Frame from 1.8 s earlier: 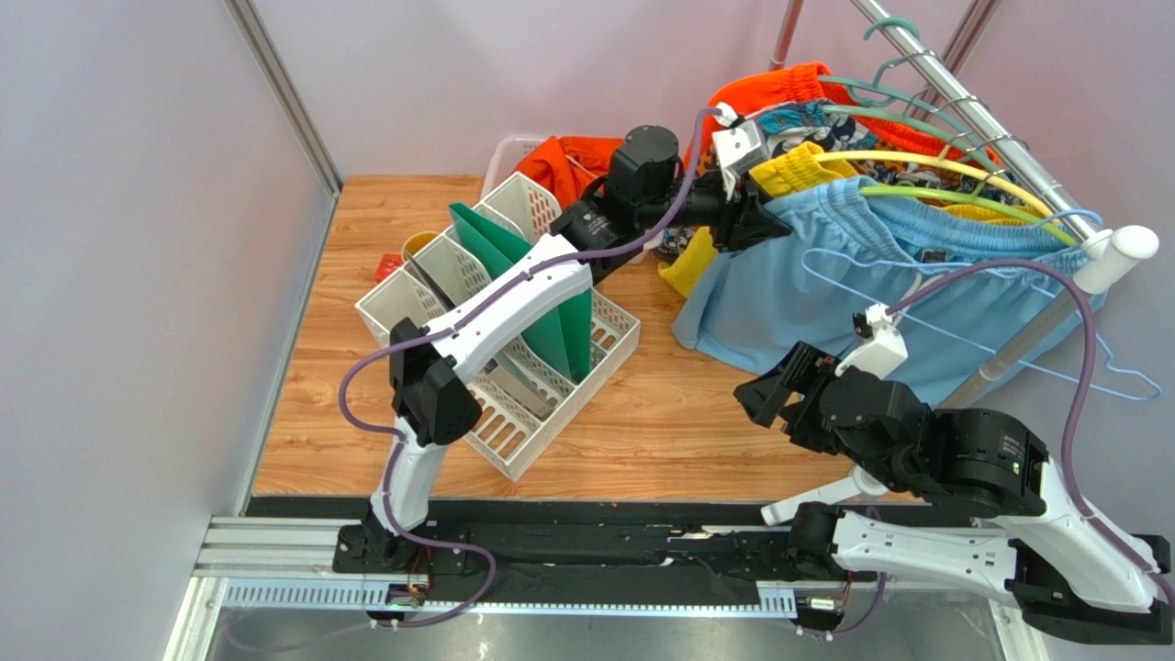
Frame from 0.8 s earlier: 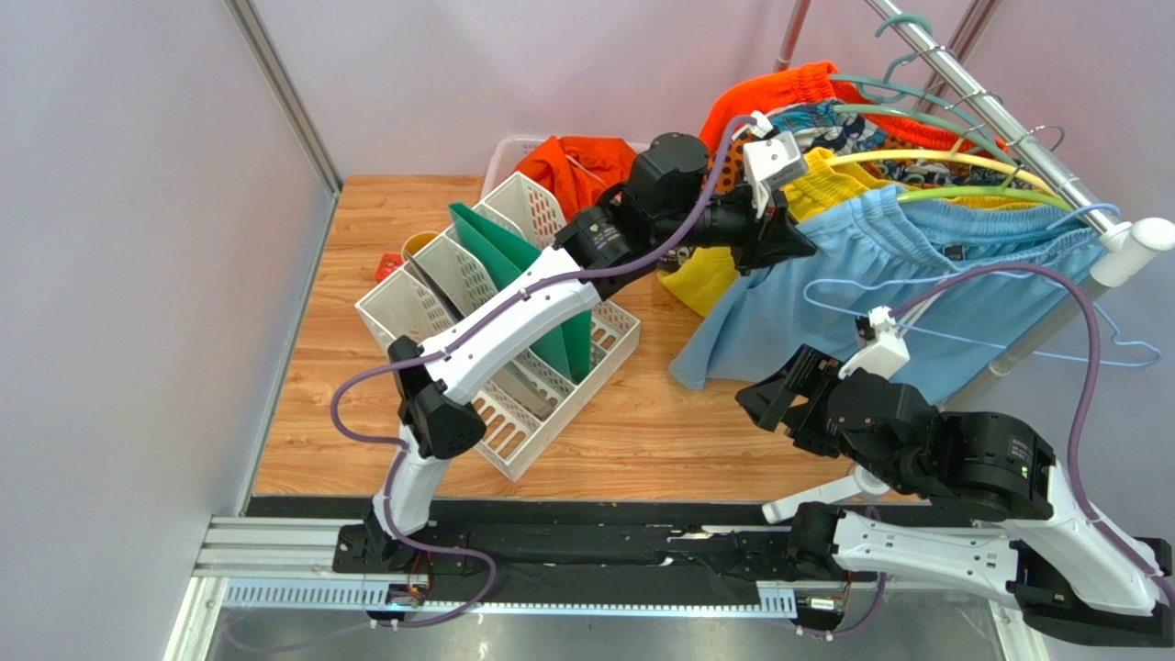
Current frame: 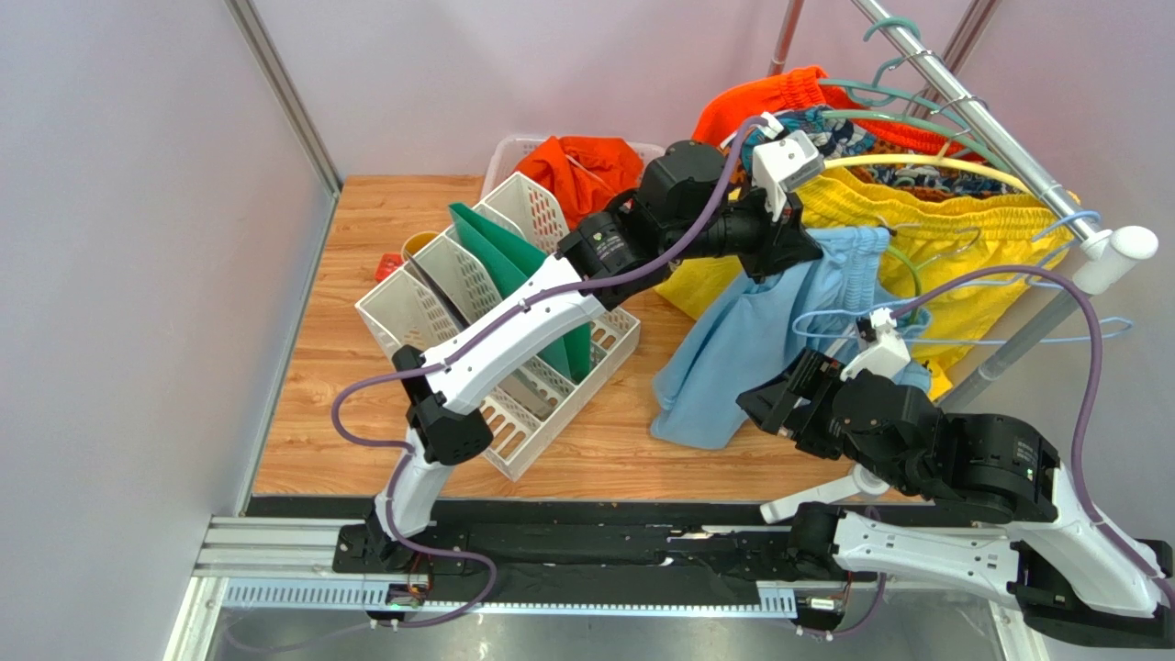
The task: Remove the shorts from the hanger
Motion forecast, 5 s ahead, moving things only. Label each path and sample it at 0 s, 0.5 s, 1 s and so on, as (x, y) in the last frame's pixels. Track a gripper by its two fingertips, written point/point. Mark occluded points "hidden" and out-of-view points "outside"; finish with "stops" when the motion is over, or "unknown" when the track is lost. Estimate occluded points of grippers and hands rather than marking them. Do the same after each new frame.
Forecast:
light blue shorts: (786, 338) (723, 346) (630, 368) (603, 376) (608, 367) (622, 367) (634, 368) (655, 377) (665, 383) stops
lime green hanger: (867, 274) (769, 299) (672, 314) (639, 309) (641, 297) (653, 299) (664, 302) (709, 304) (731, 305) stops
robot's left gripper: (819, 245)/(823, 251) (733, 269)/(737, 274) (607, 282)/(612, 287) (556, 301)/(560, 305) (536, 288)/(540, 290) (549, 291)/(551, 292) (557, 291)/(559, 292) (539, 288)/(558, 299) (566, 255)/(587, 272) (609, 276)/(629, 287) (617, 279)/(635, 290)
robot's right gripper: (737, 396)/(771, 414) (733, 398)/(771, 413) (692, 389)/(734, 398) (660, 320)/(700, 332) (654, 252)/(689, 273) (657, 243)/(692, 260) (681, 253)/(684, 255) (701, 243)/(702, 244) (709, 252)/(710, 253) stops

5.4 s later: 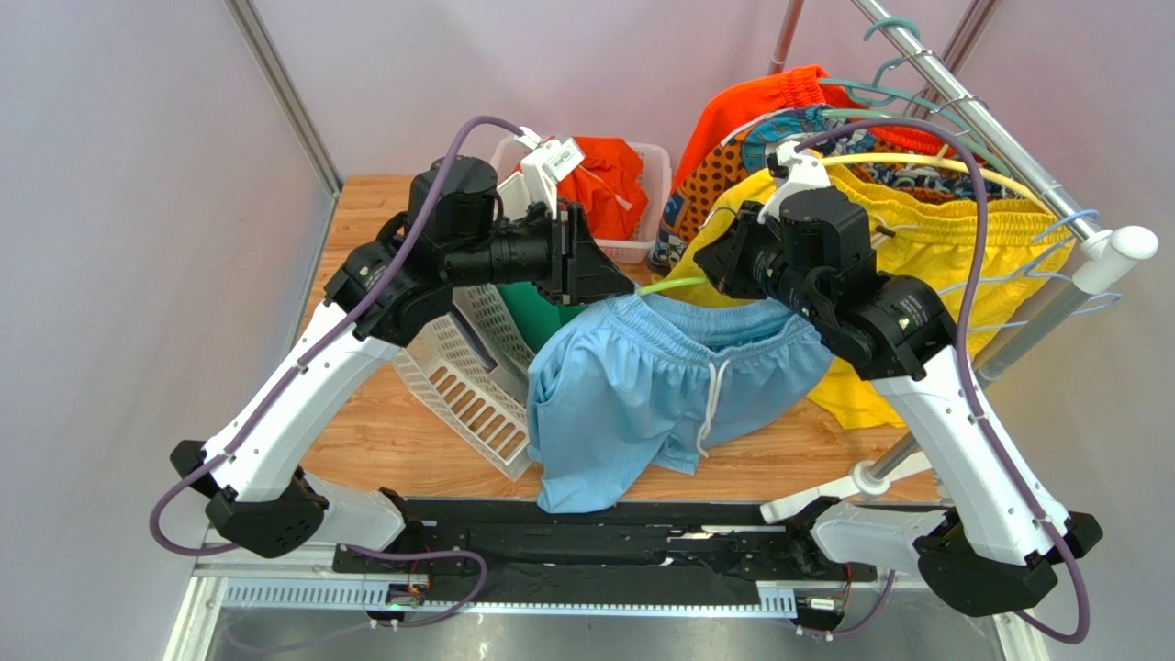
light blue shorts: (665, 389) (665, 389) (667, 382) (673, 377) (678, 377) (673, 379) (660, 385) (647, 400) (647, 410) (652, 416) (654, 420)
lime green hanger: (731, 308) (731, 308) (719, 304) (704, 299) (692, 298) (686, 293) (673, 279) (652, 266) (688, 296) (707, 344) (691, 362)
robot's left gripper: (627, 282)/(635, 287) (635, 286)/(635, 286) (614, 274)/(614, 274) (562, 268)/(562, 268) (547, 270)/(547, 270) (545, 275)/(545, 275) (539, 282)/(539, 282) (598, 292)/(598, 292) (661, 278)/(661, 278) (640, 285)/(669, 292) (520, 304)/(534, 332)
robot's right gripper: (702, 257)/(703, 257) (702, 257)/(704, 257) (714, 251)/(715, 251) (754, 248)/(755, 248) (768, 252)/(769, 253) (768, 262)/(769, 263) (771, 246)/(772, 247) (681, 214)/(682, 215) (757, 235)/(757, 236) (765, 278)/(765, 279) (727, 290)/(728, 291)

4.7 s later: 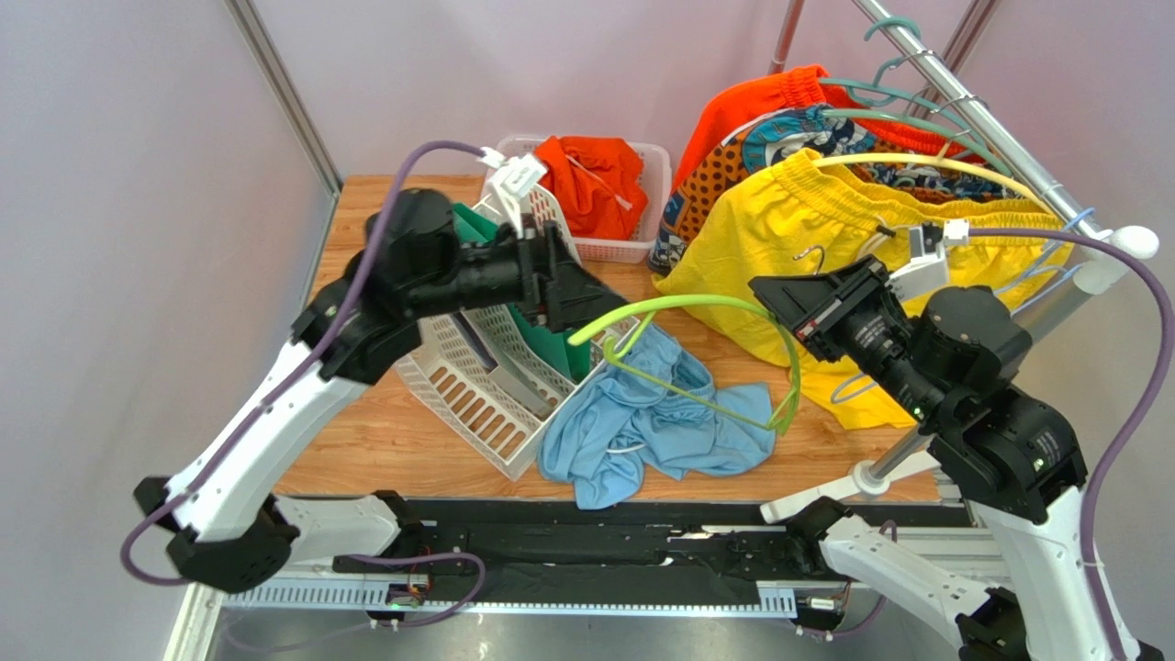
lime green hanger: (698, 354) (689, 365) (694, 378) (703, 378) (712, 361) (709, 360) (709, 361) (698, 351) (712, 326) (809, 290) (898, 276)
robot's left gripper: (606, 291)/(630, 304) (481, 309)/(490, 345) (555, 333)/(568, 354) (575, 329)/(592, 355) (593, 357)/(619, 384) (574, 378)/(593, 398) (603, 377)/(604, 377) (584, 374)/(585, 375) (604, 351)/(605, 351) (701, 304)/(701, 305) (790, 282)/(791, 283)
robot's right gripper: (752, 283)/(753, 284) (719, 295)/(720, 295) (702, 306)/(703, 307) (710, 308)/(711, 308) (725, 292)/(726, 292) (727, 292)/(728, 292) (731, 296)/(735, 298) (729, 298)/(771, 319) (784, 304)/(809, 318) (815, 309)/(815, 309) (871, 307)/(871, 307)

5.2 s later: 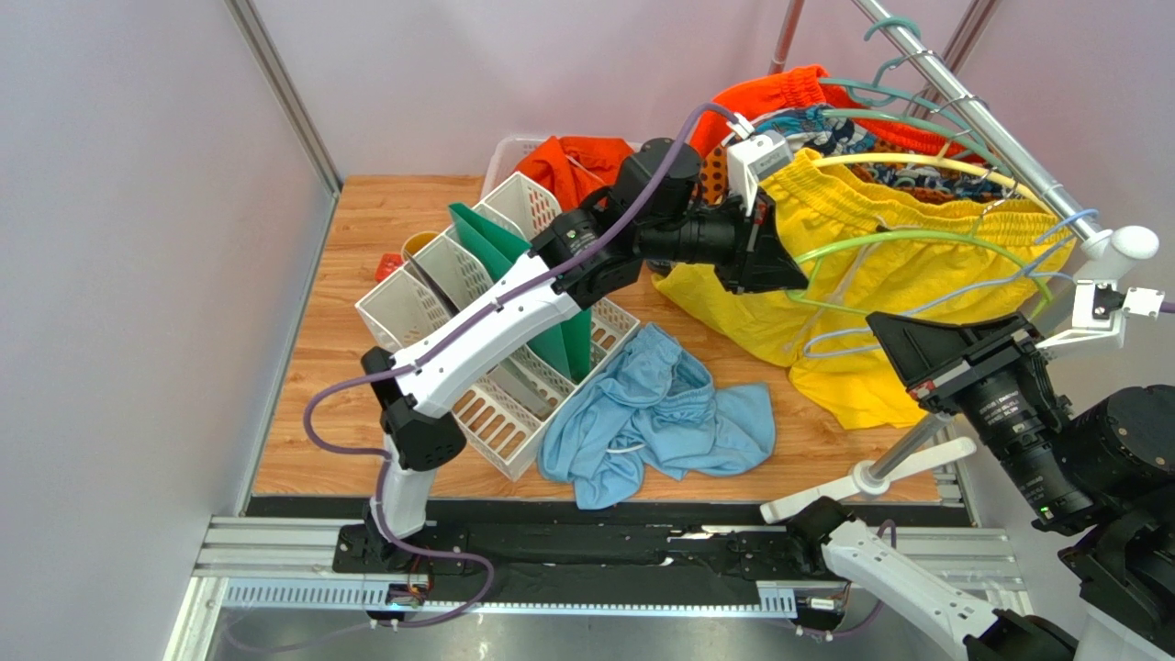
light blue shorts: (654, 420) (654, 420) (654, 420) (654, 420) (654, 420) (654, 420) (654, 420) (654, 421) (654, 423) (656, 420) (662, 348)
lime green hanger: (927, 272) (954, 245) (978, 236) (957, 260) (947, 272) stops
robot's left gripper: (808, 282)/(808, 282) (836, 259)/(837, 259) (838, 256)/(838, 257) (813, 276)/(813, 277) (755, 279)/(769, 307) (639, 343)/(665, 381) (621, 400)/(659, 438) (627, 413)/(657, 456) (624, 418)/(639, 440) (643, 422)/(643, 422) (652, 302)/(652, 302)

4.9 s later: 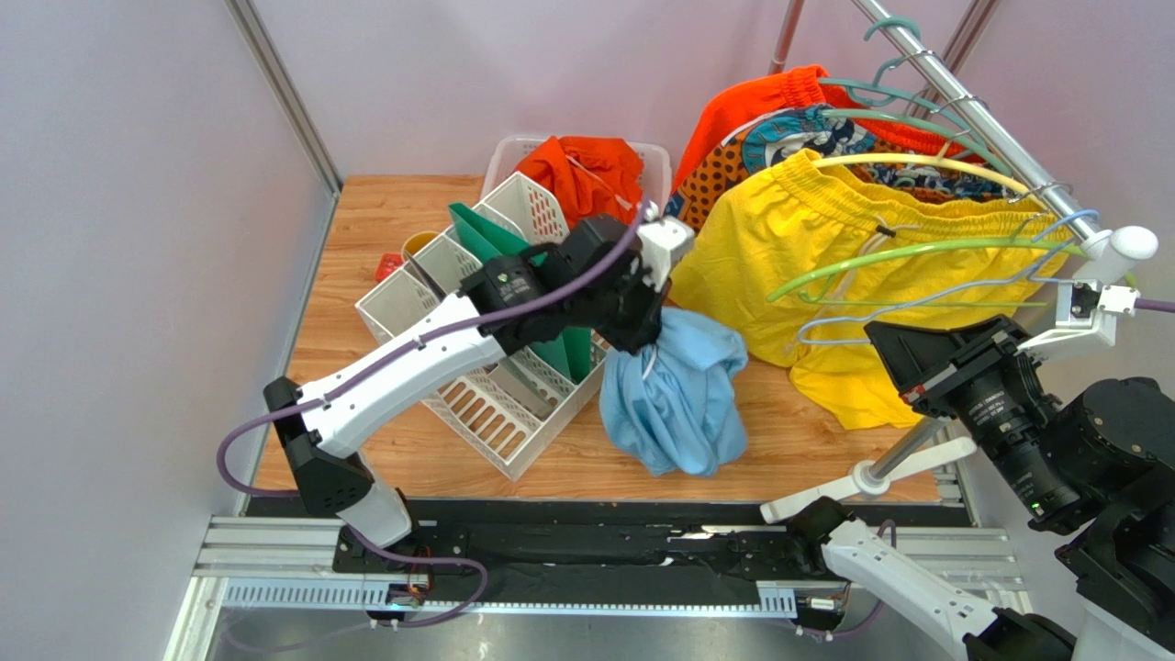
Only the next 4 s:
light blue shorts: (674, 391) (616, 179) (610, 123) (597, 107) (594, 115) (596, 154) (600, 182) stops
robot's left gripper: (662, 335)/(662, 335) (624, 139)/(624, 139) (609, 66)/(609, 66) (582, 53)/(582, 53) (574, 67)/(574, 67) (555, 79)/(588, 65) (526, 28)/(576, 21) (493, 62)/(546, 74) (581, 356)/(594, 401)
robot's right gripper: (867, 320)/(867, 320) (838, 289)/(838, 289) (828, 253)/(828, 253) (831, 234)/(831, 234) (835, 224)/(835, 224) (821, 215)/(821, 215) (801, 220)/(801, 220) (745, 256)/(745, 256) (729, 342)/(733, 343)

